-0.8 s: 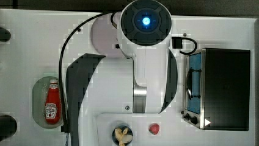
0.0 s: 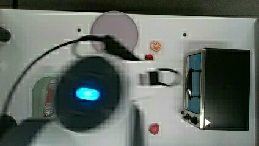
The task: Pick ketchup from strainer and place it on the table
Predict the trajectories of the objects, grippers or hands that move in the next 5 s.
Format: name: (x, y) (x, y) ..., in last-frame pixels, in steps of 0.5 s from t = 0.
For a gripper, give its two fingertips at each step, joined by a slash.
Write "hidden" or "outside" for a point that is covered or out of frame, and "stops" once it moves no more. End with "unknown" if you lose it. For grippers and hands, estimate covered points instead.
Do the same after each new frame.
red ketchup bottle: (53, 103) (53, 103) (53, 103) (53, 103) (53, 103) (53, 103) (52, 102) (44, 101) (56, 86) (69, 72) hidden
gripper: (124, 88)/(99, 70) (58, 89)/(32, 83) (33, 105)/(9, 106) (49, 106)/(30, 106) (58, 106)/(40, 105) (59, 108)/(43, 107) (57, 106)/(45, 105) (41, 111)/(28, 108) (27, 111)/(11, 108) (51, 86)/(35, 81) (109, 67)/(95, 57)

